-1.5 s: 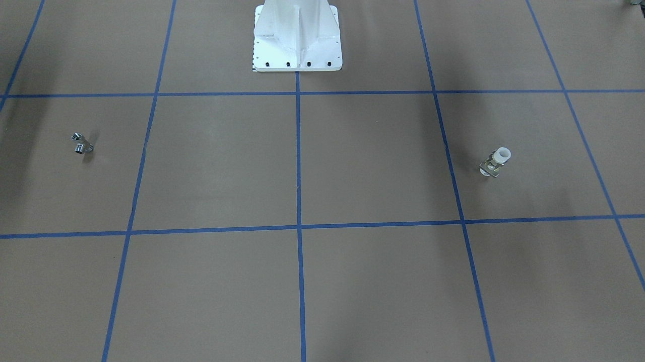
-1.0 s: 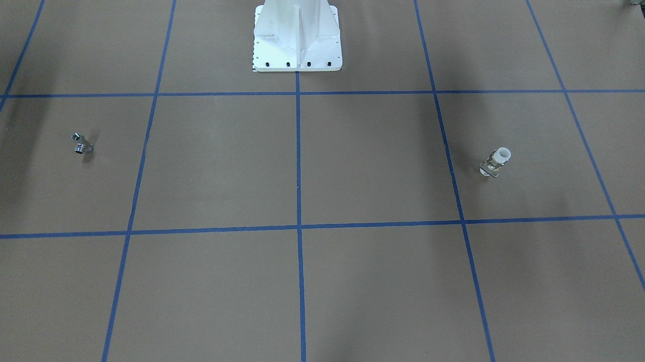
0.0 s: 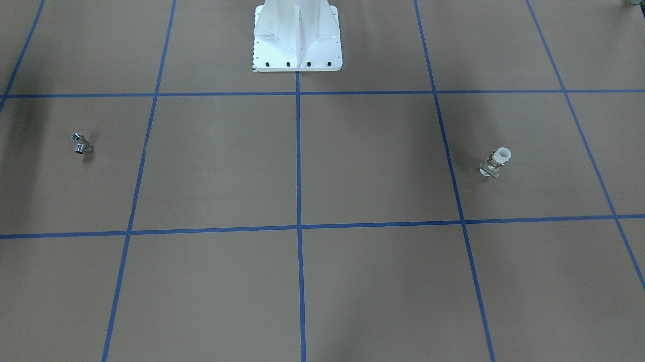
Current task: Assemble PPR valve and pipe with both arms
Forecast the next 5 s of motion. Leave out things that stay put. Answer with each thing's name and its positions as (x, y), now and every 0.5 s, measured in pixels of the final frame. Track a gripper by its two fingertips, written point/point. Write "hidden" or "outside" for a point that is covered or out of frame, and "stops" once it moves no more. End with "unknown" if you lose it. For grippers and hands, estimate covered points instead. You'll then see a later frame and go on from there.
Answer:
white PPR valve: (495, 163) (495, 163) (495, 163) (495, 163) (495, 163) (495, 163) (495, 163) (495, 163) (495, 163) (481, 165) (466, 167)
robot's left gripper: outside (612, 148)/(573, 138) (543, 153)/(508, 147) (522, 153)/(488, 150) (512, 156)/(485, 153) (507, 159)/(484, 157) (508, 159)/(486, 156) (509, 159)/(486, 156) (508, 161)/(486, 158) (503, 160)/(486, 158) (479, 164)/(462, 162)

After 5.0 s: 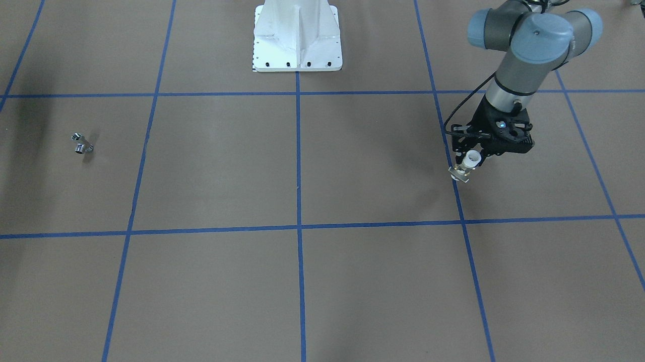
white PPR valve: (466, 167) (407, 169) (348, 172) (311, 173) (299, 173) (297, 176) stops
robot's left gripper: (477, 164)/(459, 162) (414, 160)/(396, 159) (353, 167)/(335, 168) (318, 165)/(300, 166) (306, 170)/(289, 171) (306, 173)/(288, 174) (316, 170)/(281, 173) (336, 158)/(297, 159) (437, 133)/(395, 125) (501, 136)/(458, 125) (514, 139)/(472, 129)
robot's right gripper: outside outside outside outside outside outside outside outside outside (22, 138)/outside (81, 142)/(41, 144)

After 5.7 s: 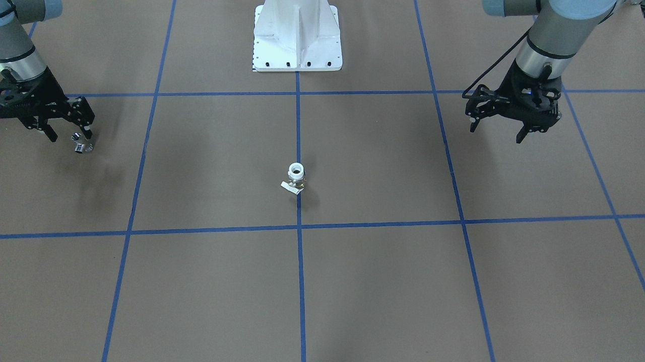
small chrome pipe fitting: (82, 144) (82, 144) (82, 144) (87, 148) (99, 157) (129, 171) (174, 172) (225, 165) (264, 159) (288, 152) (291, 155)
robot's left gripper: (515, 141)/(473, 131) (515, 142)/(473, 131) (515, 142)/(473, 132) (516, 142)/(475, 132) (586, 141)/(539, 134) outside/(629, 114) outside outside stops
robot's right gripper: (89, 138)/(55, 140) (90, 141)/(63, 143) (88, 142)/(72, 143) (91, 144)/(80, 145) (108, 159)/(97, 161) (134, 171)/(123, 173) (175, 174)/(163, 175) (235, 164)/(223, 164) (276, 153)/(264, 152) (297, 153)/(286, 152) (300, 156)/(289, 155)

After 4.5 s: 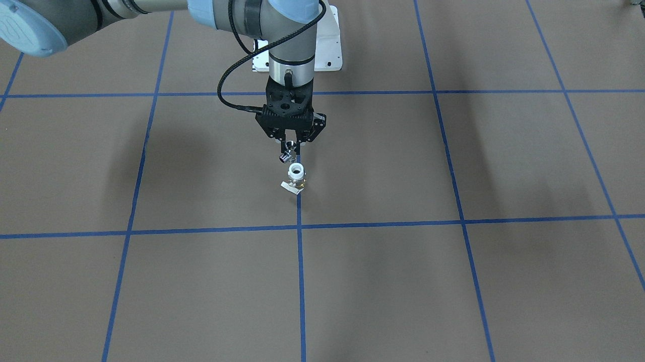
small chrome pipe fitting: (288, 152) (291, 155) (294, 158) (296, 161) (296, 162) stops
robot's right gripper: (297, 153)/(285, 152) (300, 156)/(289, 155) (308, 158)/(297, 157) (306, 163)/(294, 162) (302, 166)/(291, 165) (302, 166)/(291, 165) (302, 165)/(291, 164) (304, 165)/(292, 164) (308, 166)/(285, 164) (316, 163)/(277, 161) (276, 189)/(231, 189)

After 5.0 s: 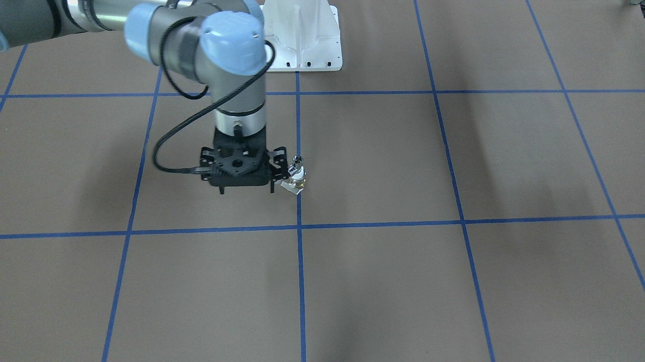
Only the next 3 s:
robot's right gripper: (270, 190)/(224, 191) (126, 200)/(72, 211) (16, 193)/outside outside outside outside outside

